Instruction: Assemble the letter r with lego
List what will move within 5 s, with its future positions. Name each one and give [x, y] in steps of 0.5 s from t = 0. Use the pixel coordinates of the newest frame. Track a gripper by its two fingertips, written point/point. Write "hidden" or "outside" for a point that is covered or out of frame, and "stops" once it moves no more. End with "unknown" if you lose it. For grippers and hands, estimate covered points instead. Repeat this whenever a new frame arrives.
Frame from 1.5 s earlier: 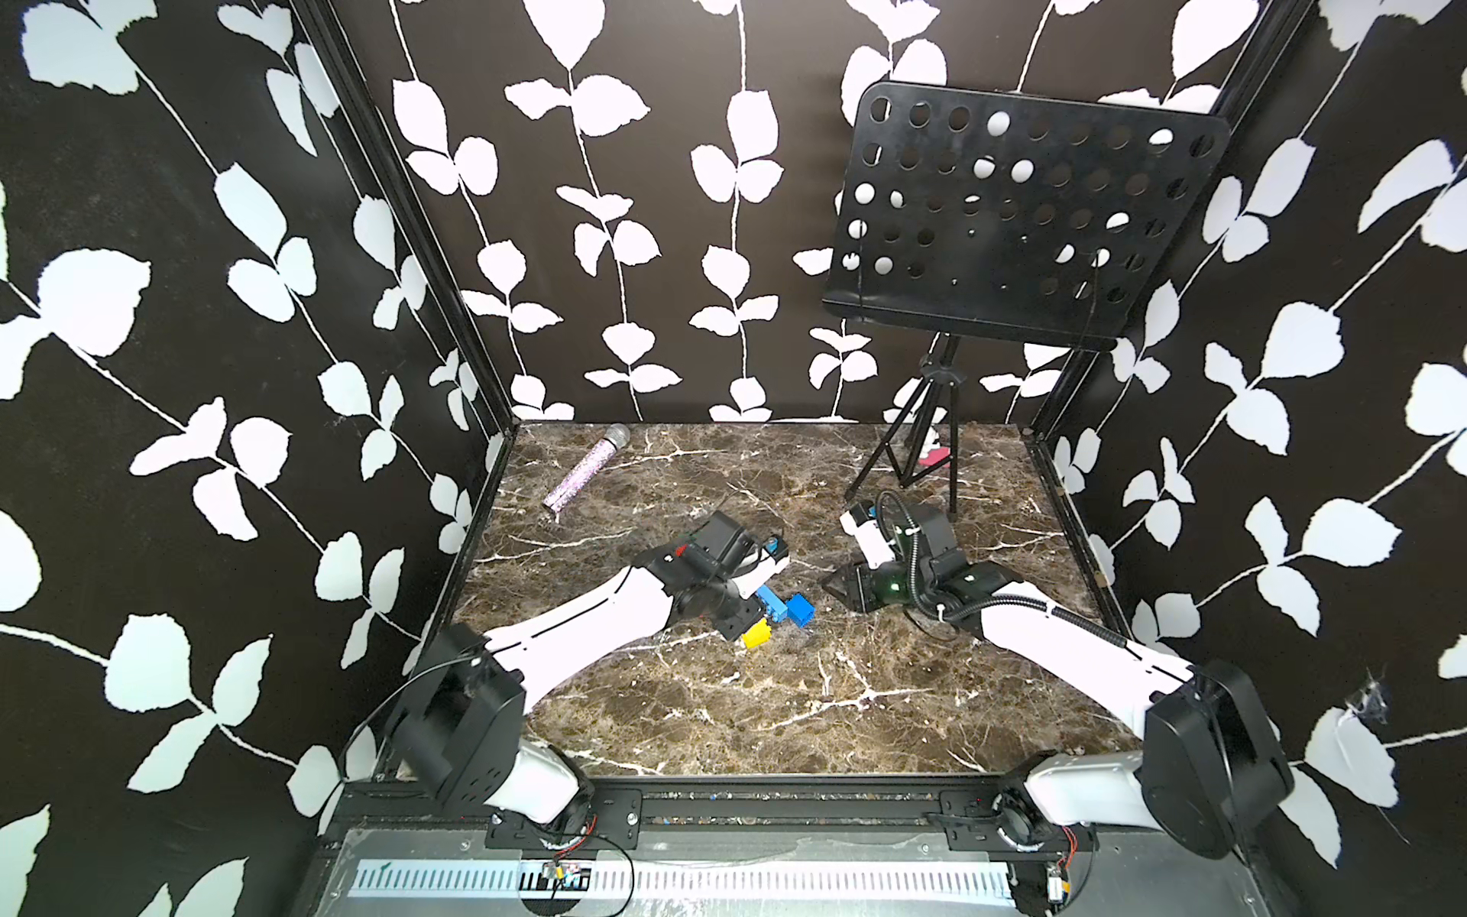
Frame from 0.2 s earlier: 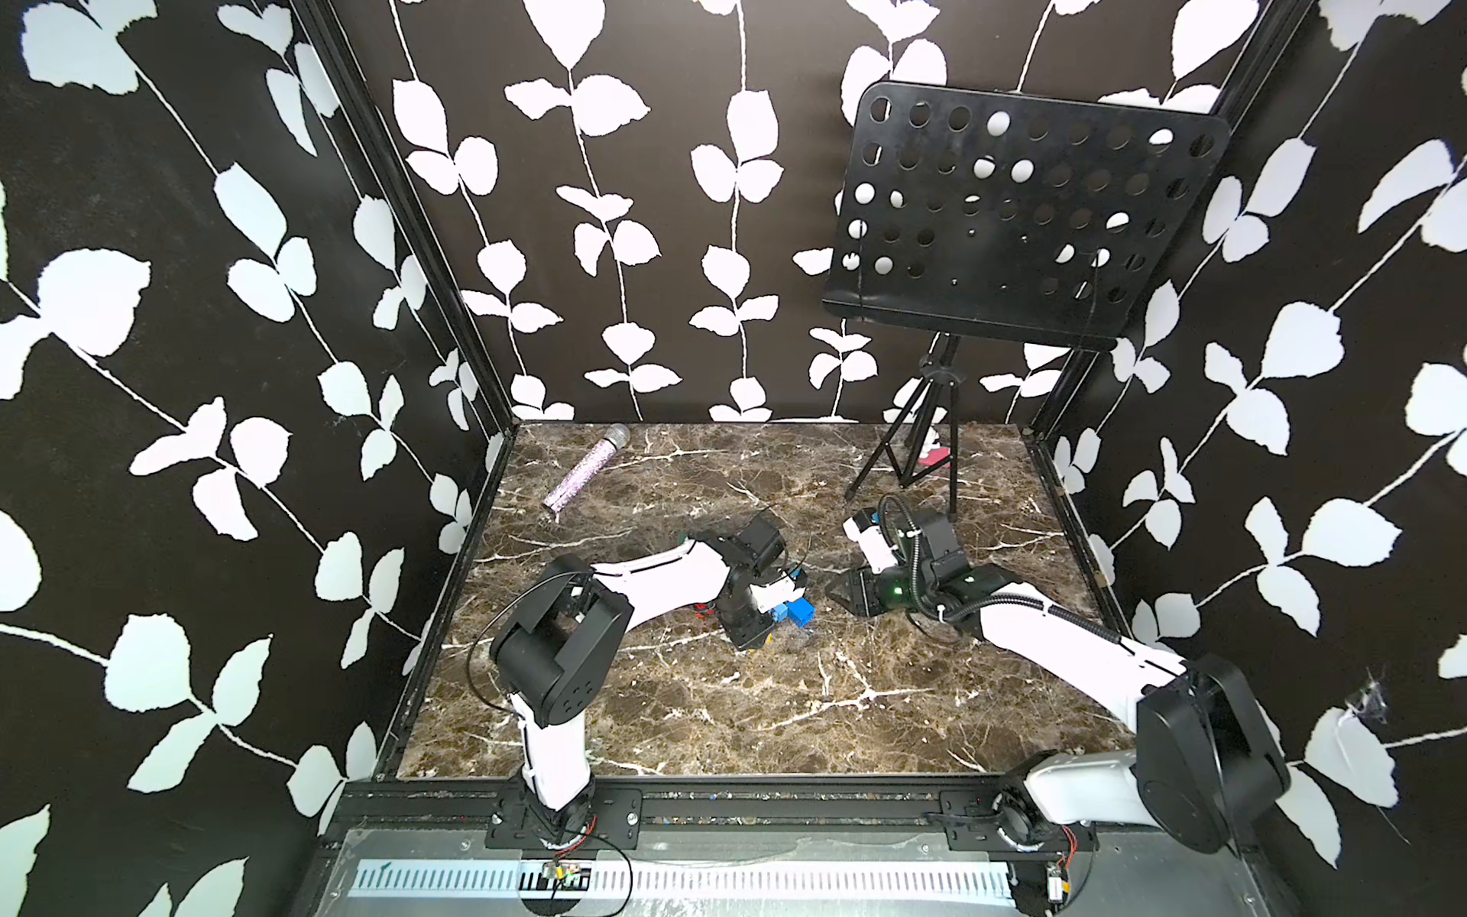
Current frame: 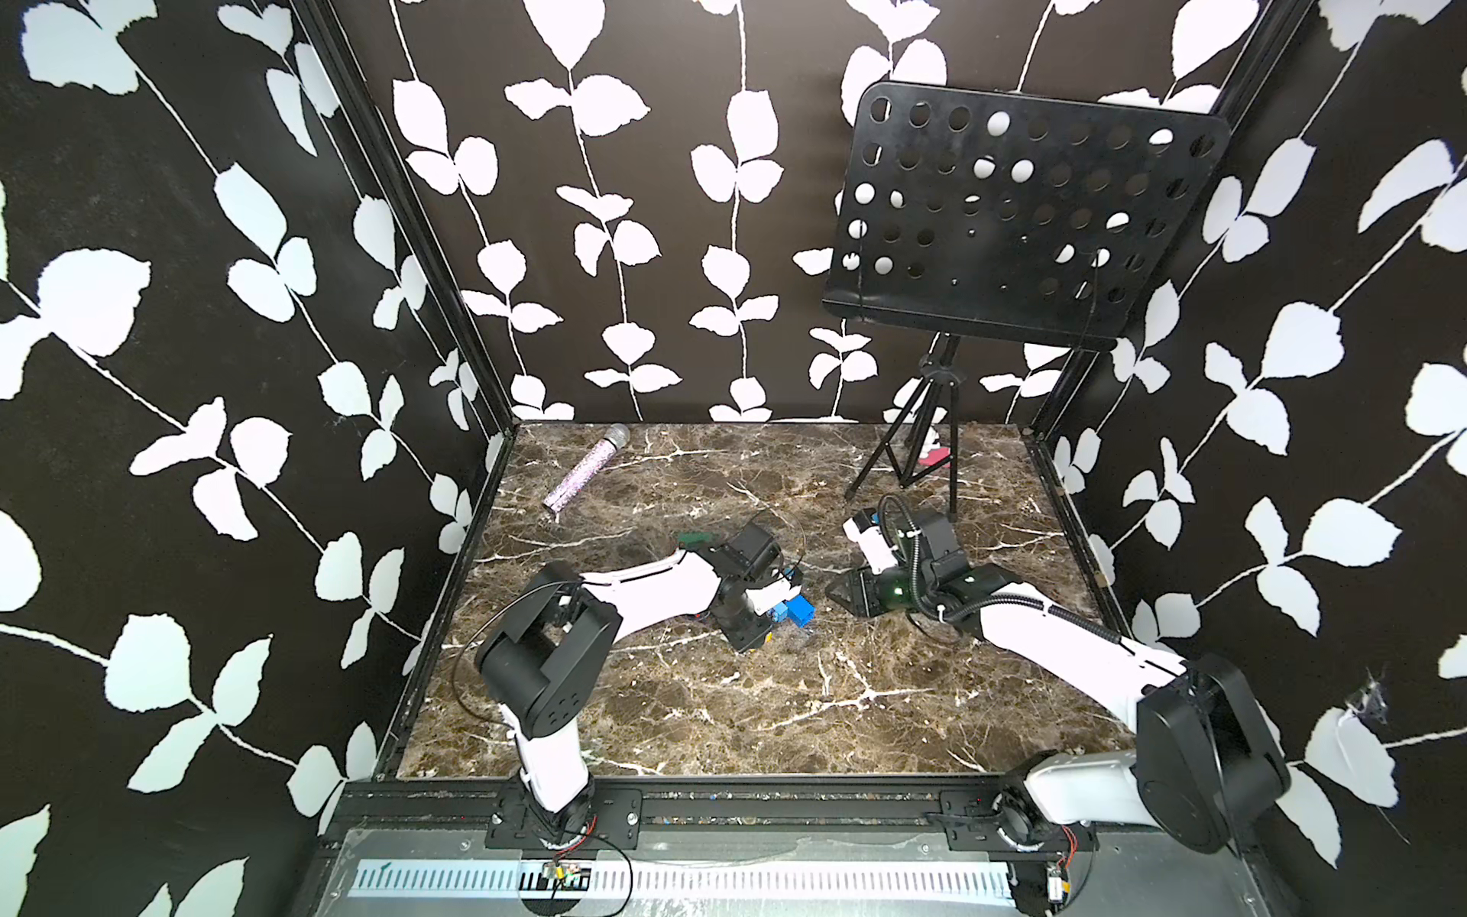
yellow lego brick: hidden hidden [770, 580] [773, 575] [786, 577] [799, 616] hidden [791, 649] stops
left gripper: [763, 630]/[743, 649] [763, 602]/[759, 619] [763, 573]/[775, 589] [766, 569]/[777, 585] [744, 579]/[765, 599] [707, 581]/[736, 596] [691, 572]/[719, 579] [690, 571]/[716, 575] [695, 573]/[721, 577] [722, 565]/[740, 576] [753, 555]/[762, 573]
right gripper: [825, 596]/[828, 578] [803, 587]/[805, 566] [782, 578]/[782, 555] [773, 585]/[773, 564] [785, 585]/[783, 567] [802, 625]/[794, 608] [801, 662]/[788, 643] [799, 666]/[780, 641] [805, 630]/[789, 610] [811, 608]/[799, 590] [816, 592]/[808, 573]

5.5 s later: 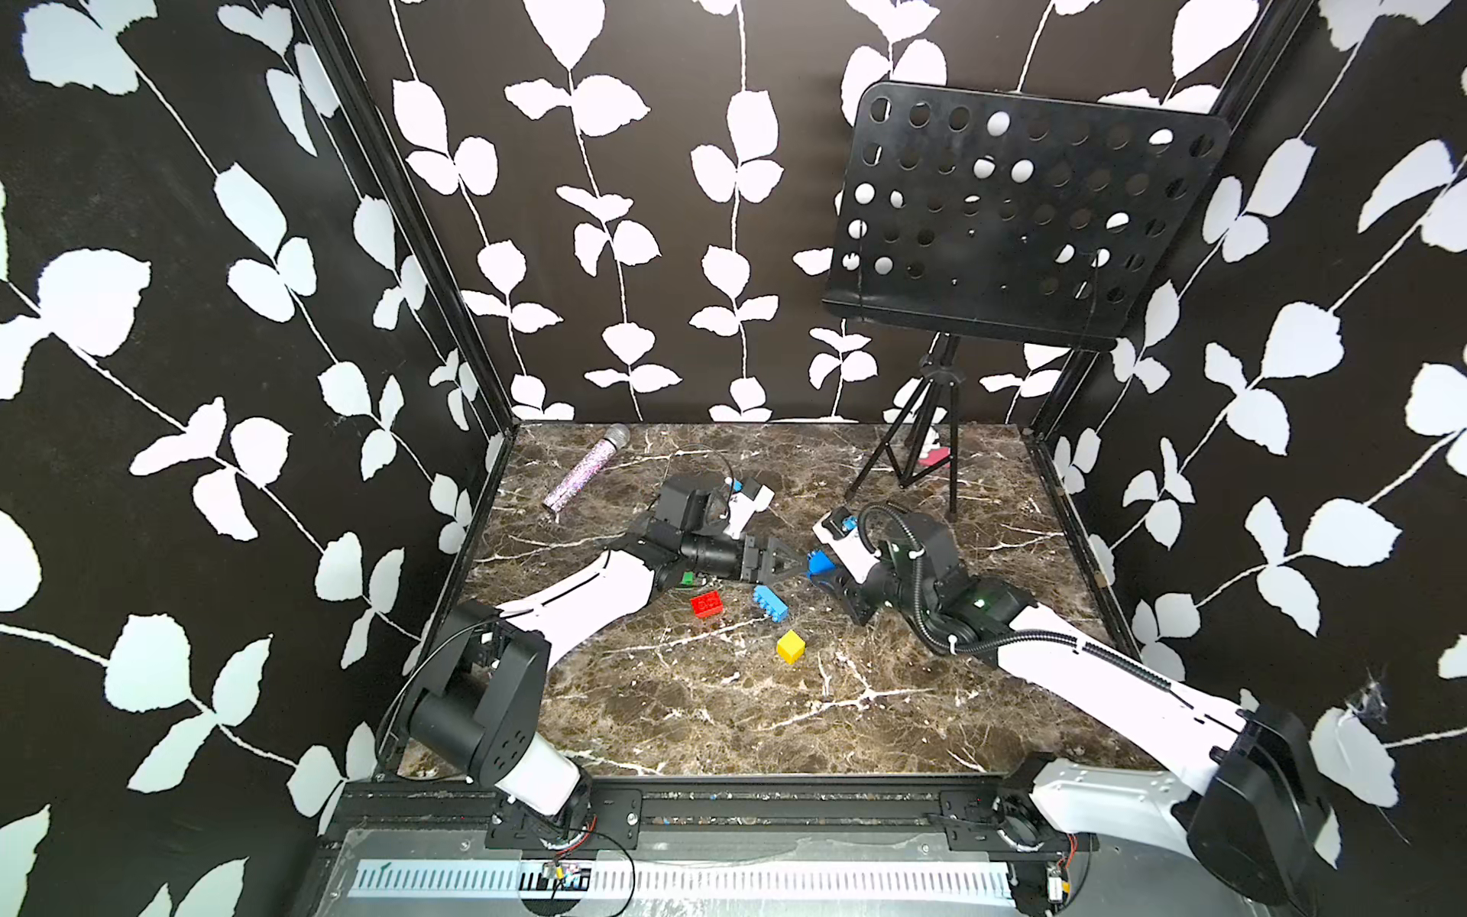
dark blue square lego brick: [821, 564] [814, 570] [805, 576] [805, 578] hidden [839, 619] [839, 619] [839, 619] hidden [818, 590] [794, 623]
left gripper: [784, 546]/[784, 571] [806, 557]/[801, 581] [814, 565]/[806, 585] [824, 582]/[811, 603] [846, 606]/[828, 632] [850, 598]/[828, 633] [800, 572]/[794, 595] [743, 548]/[759, 550] [729, 546]/[745, 548] [704, 538]/[724, 538] [684, 535]/[703, 535]
right gripper: [821, 575]/[818, 557] [812, 581]/[812, 563] [810, 590]/[811, 570] [856, 594]/[855, 573] [900, 590]/[892, 564] [898, 595]/[892, 572] [871, 612]/[860, 589] [839, 633]/[823, 610] [844, 635]/[825, 614] [825, 599]/[814, 583] [802, 631]/[789, 613]

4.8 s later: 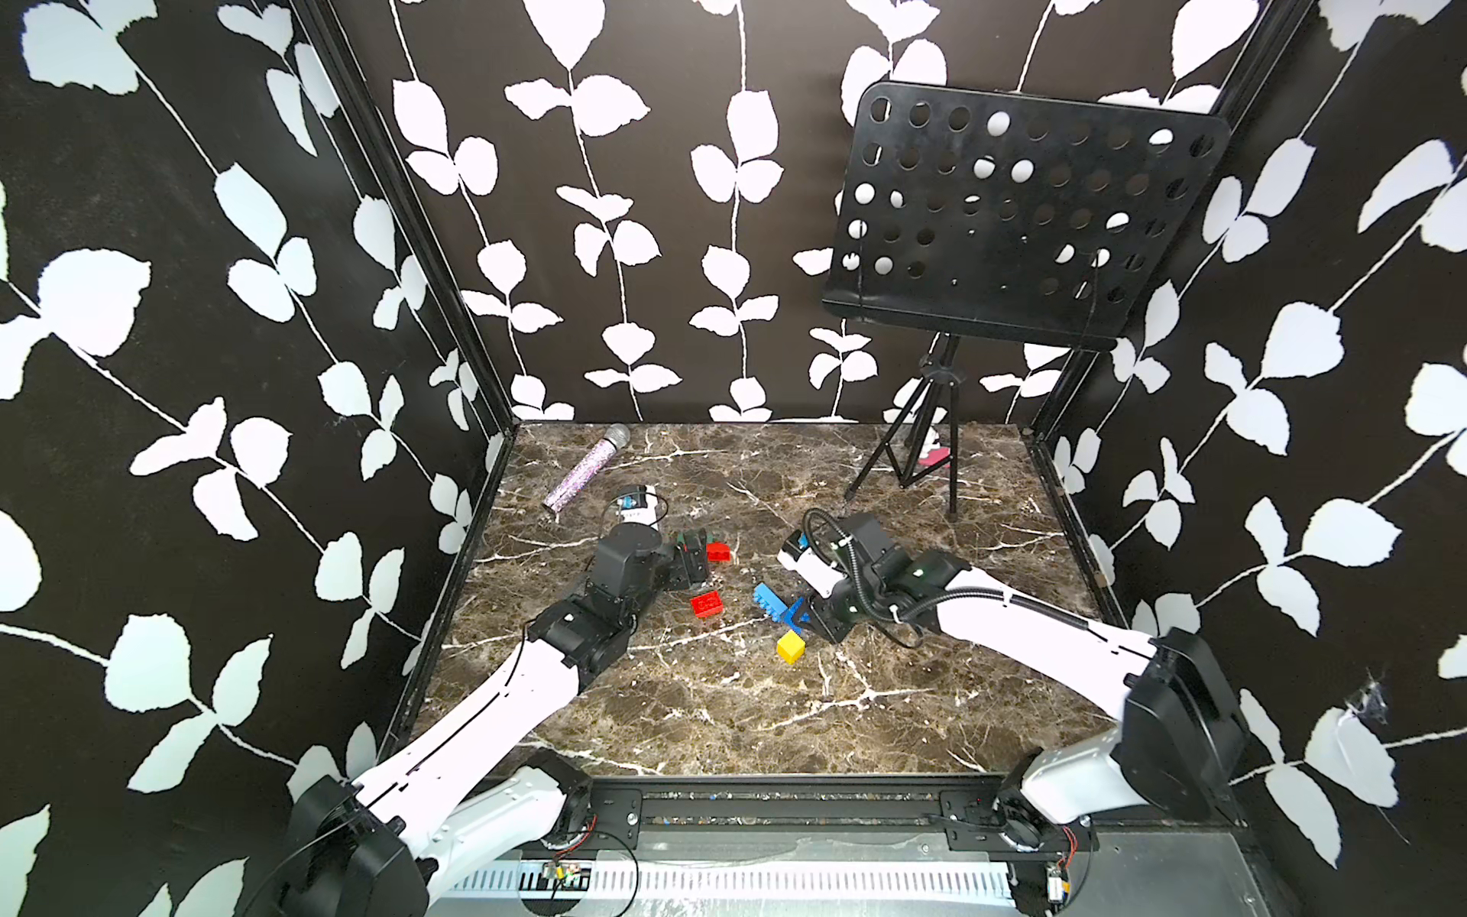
yellow lego brick: [791, 649] [791, 649] [789, 651] [789, 652] [789, 653] [786, 656] [782, 658] [769, 654] [757, 650] stops
dark blue square lego brick: [795, 614] [793, 635] [791, 637] [790, 638] [789, 640] [789, 644] [784, 646] hidden hidden hidden [752, 637]
left gripper: [685, 534]/[704, 534] [681, 536]/[701, 536] [681, 539]/[701, 539] [681, 540]/[701, 540] [681, 541]/[701, 541] [681, 543]/[704, 546] [678, 543]/[701, 546] [671, 545]/[695, 547] [663, 547]/[688, 548] [639, 543]/[669, 541] [637, 546]/[667, 546]
right gripper: [802, 624]/[791, 605] [802, 642]/[786, 626] [800, 646]/[784, 628] [799, 648]/[783, 629] [798, 649]/[782, 630] [798, 653]/[782, 635] [793, 656]/[775, 637] [781, 653]/[762, 634] [768, 650]/[750, 632] [763, 649]/[745, 630] [770, 660]/[743, 630]

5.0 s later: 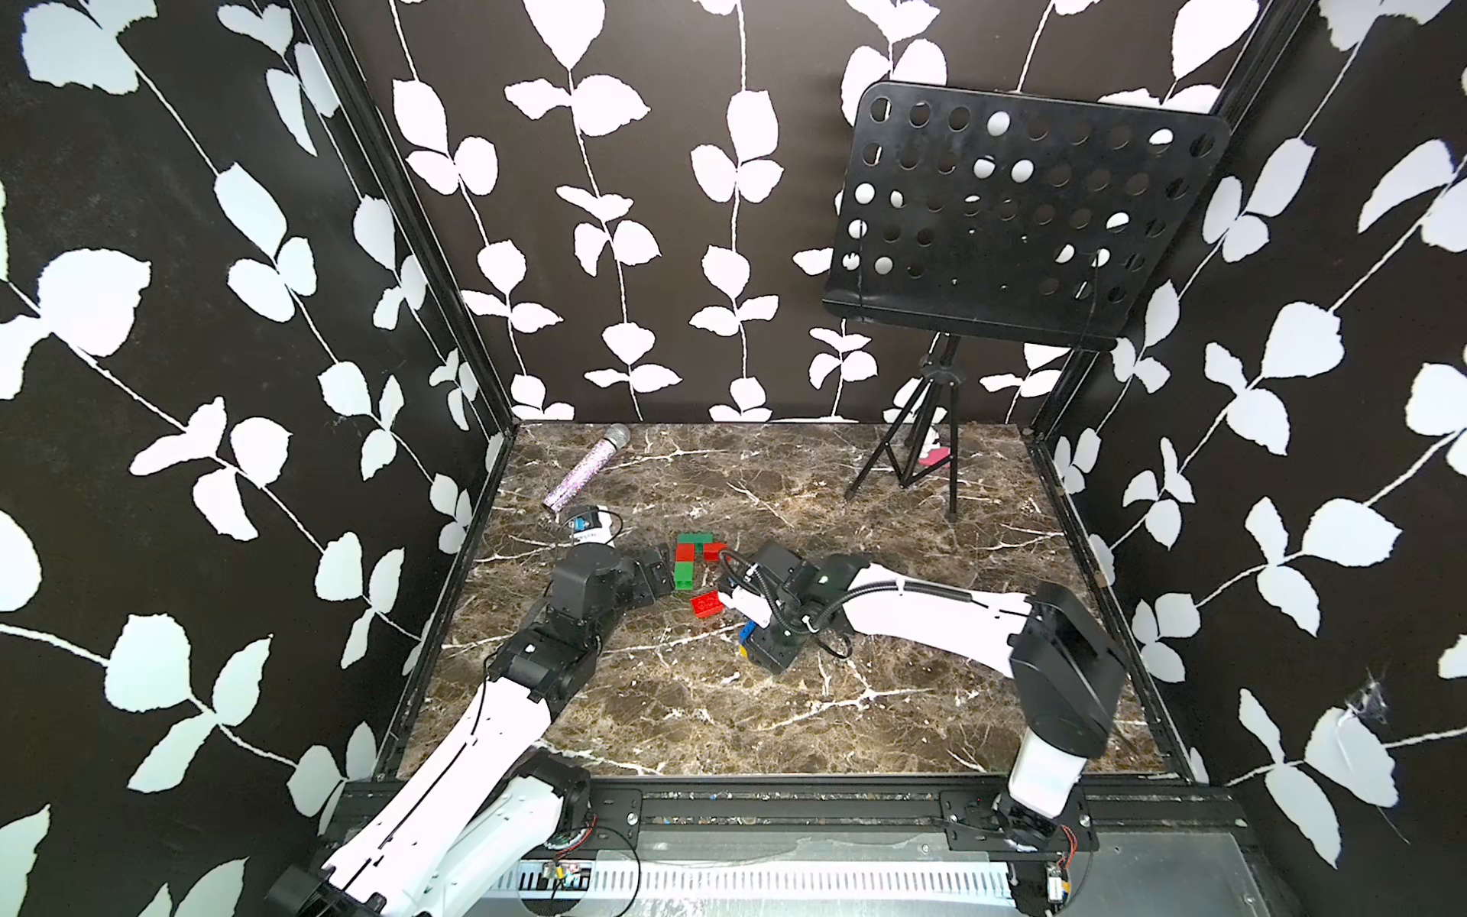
red lego brick: [706, 603] [706, 603] [706, 603] [706, 603] hidden hidden hidden hidden [823, 510] [827, 532] [825, 534]
left gripper: [637, 546]/[667, 546] [617, 546]/[644, 539] [592, 567]/[608, 550] [594, 569]/[610, 554] [601, 567]/[617, 553] [608, 565]/[622, 551] [615, 562]/[630, 549] [641, 554]/[660, 548] [736, 538]/[757, 550] [768, 531]/[806, 554] [786, 532]/[828, 557]
right gripper: [770, 660]/[743, 630] [818, 594]/[802, 557] [774, 565]/[751, 536] [720, 600]/[696, 572] [709, 613]/[685, 587] [710, 617]/[685, 593] [711, 613]/[688, 591] [731, 586]/[716, 568] [818, 519]/[816, 503] [820, 539]/[818, 523] [818, 541]/[816, 525]

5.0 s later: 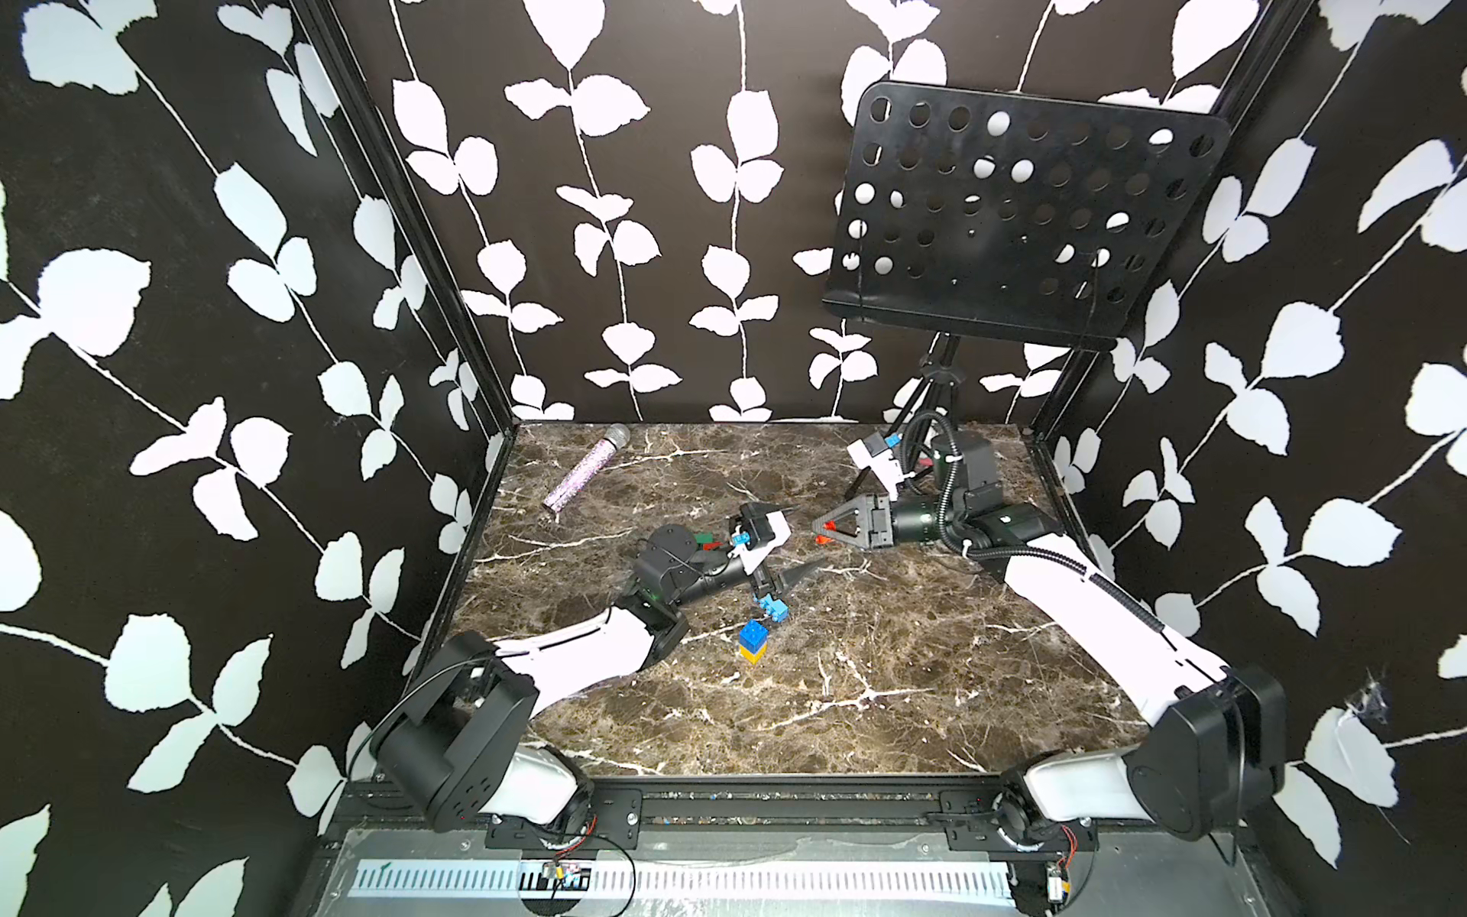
red lego brick: [825, 534] [814, 539] [811, 539] [807, 539] [822, 570] [837, 602] [849, 624] stops
left gripper: [786, 532]/[828, 557] [811, 523]/[834, 548] [811, 525]/[832, 546] [809, 530]/[821, 546] [830, 562]/[826, 573] [852, 595]/[831, 600] [873, 614]/[830, 611] [853, 596]/[808, 586] [768, 550]/[771, 544] [731, 533]/[754, 528] [728, 536]/[751, 529]
right gripper: [818, 541]/[816, 525] [809, 546]/[807, 530] [807, 546]/[805, 527] [807, 543]/[802, 518] [854, 549]/[850, 525] [902, 554]/[897, 532] [931, 558]/[926, 537] [896, 566]/[891, 546] [809, 583]/[803, 565] [782, 588]/[775, 572] [795, 587]/[788, 571]

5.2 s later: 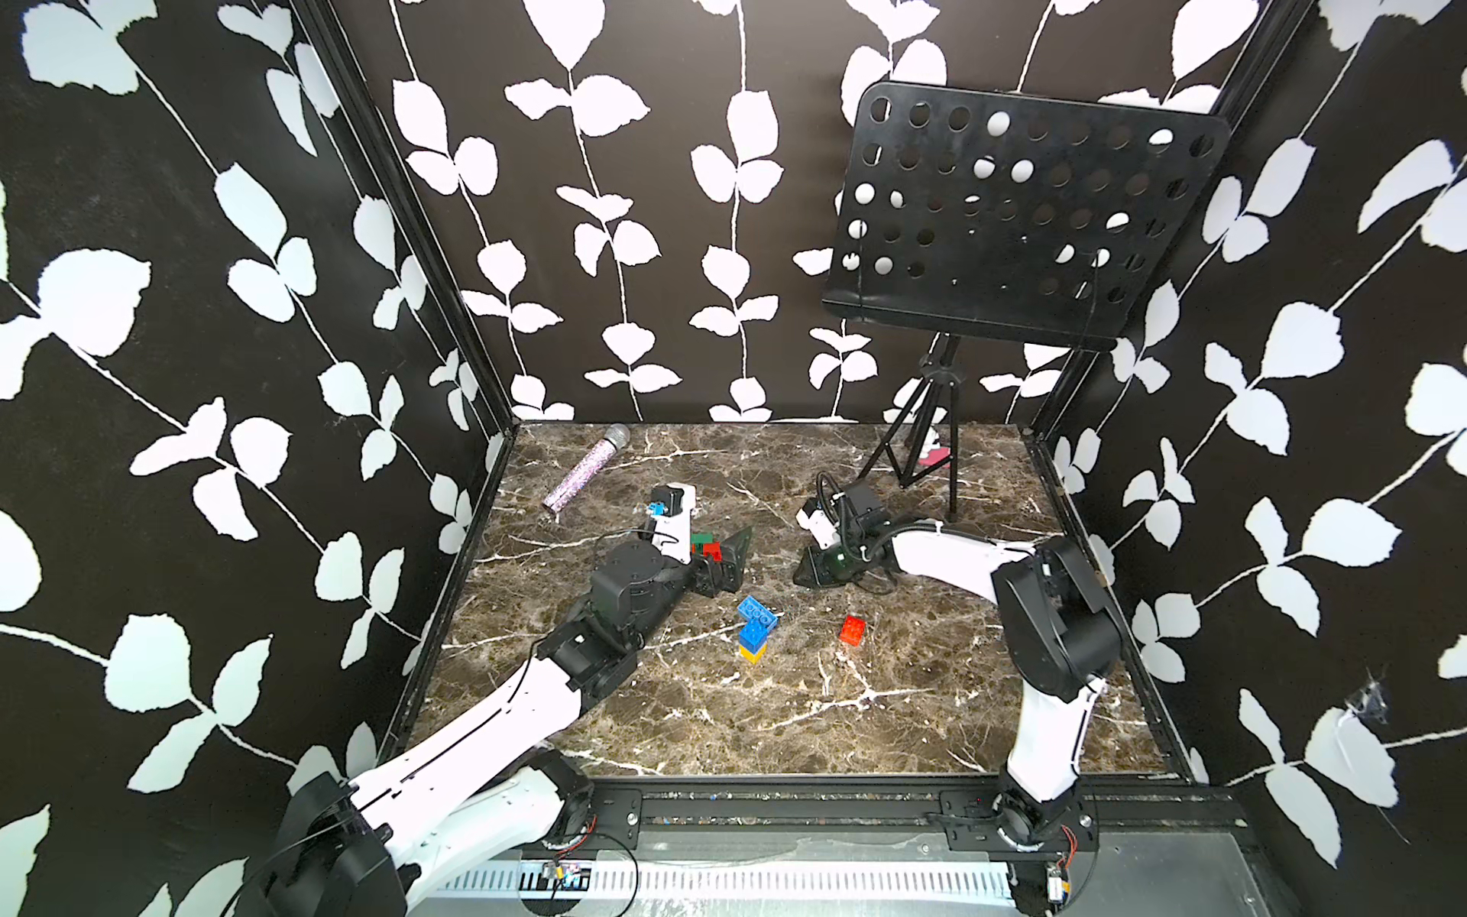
light blue long lego brick: [756, 612] [756, 612] [759, 613] [761, 614] [772, 603] [791, 556] [802, 525] [801, 539] [801, 540] [809, 533] [806, 569]
left gripper: [727, 536]/[749, 530] [727, 541]/[748, 535] [729, 543]/[749, 539] [725, 545]/[746, 540] [709, 546]/[732, 539] [720, 556]/[748, 555] [763, 557]/[796, 571] [785, 541]/[819, 565] [794, 537]/[821, 563] [805, 534]/[823, 553] [812, 571]/[806, 585]
right gripper: [800, 587]/[793, 571] [761, 597]/[744, 578] [756, 610]/[735, 594] [766, 619]/[746, 605] [777, 609]/[758, 595] [793, 564]/[782, 548] [800, 532]/[798, 515] [799, 543]/[797, 527] [801, 543]/[797, 525] [849, 533]/[842, 511] [909, 541]/[901, 522]

